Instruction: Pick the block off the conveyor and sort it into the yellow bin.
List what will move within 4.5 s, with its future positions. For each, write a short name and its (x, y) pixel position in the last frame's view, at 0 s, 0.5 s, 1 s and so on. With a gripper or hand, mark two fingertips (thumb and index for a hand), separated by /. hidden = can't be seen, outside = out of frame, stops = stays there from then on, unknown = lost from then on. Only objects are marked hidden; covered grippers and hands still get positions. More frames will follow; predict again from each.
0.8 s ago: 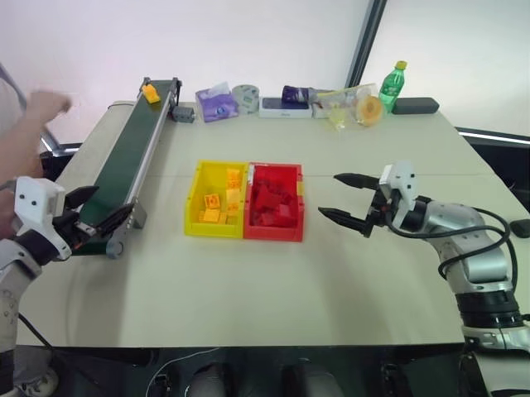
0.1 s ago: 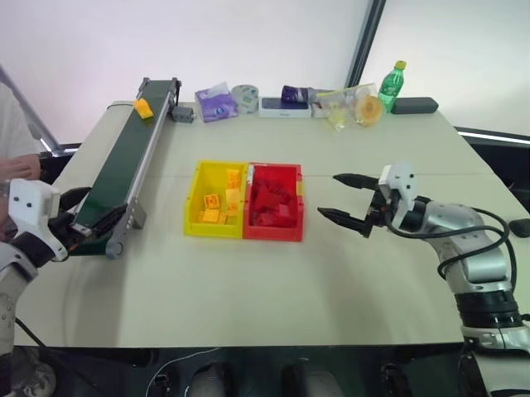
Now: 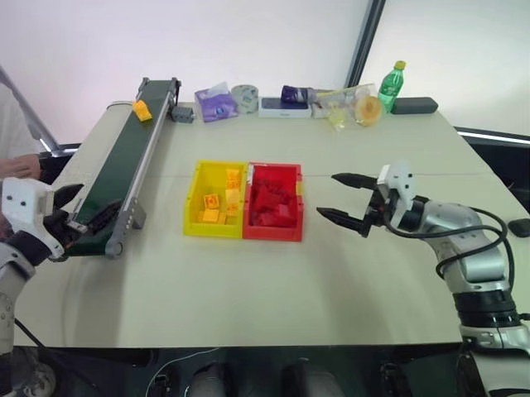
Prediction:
yellow-orange toy block: (142, 111) (135, 124) (129, 138) (125, 152) (117, 169) (109, 180) (141, 163) (197, 162) (216, 188) (211, 202)
left gripper: (84, 184)/(121, 201) (73, 179)/(112, 190) (62, 174)/(103, 180) (68, 158)/(108, 160) (90, 169)/(129, 171) (98, 176)/(125, 177) (133, 158)/(153, 161) (190, 155)/(208, 162) (204, 153)/(228, 164) (185, 146)/(214, 160)
right gripper: (330, 176)/(316, 208) (328, 176)/(313, 208) (325, 176)/(310, 208) (319, 175)/(305, 208) (312, 176)/(299, 210) (310, 177)/(297, 211) (314, 176)/(301, 210) (319, 180)/(306, 214) (322, 182)/(308, 216) (323, 182)/(308, 216)
human hand: (25, 165)/(31, 173) (29, 164)/(34, 172) (33, 163)/(38, 171) (27, 169)/(33, 177) (34, 165)/(40, 173) (38, 164)/(43, 171) (36, 165)/(41, 172) stops

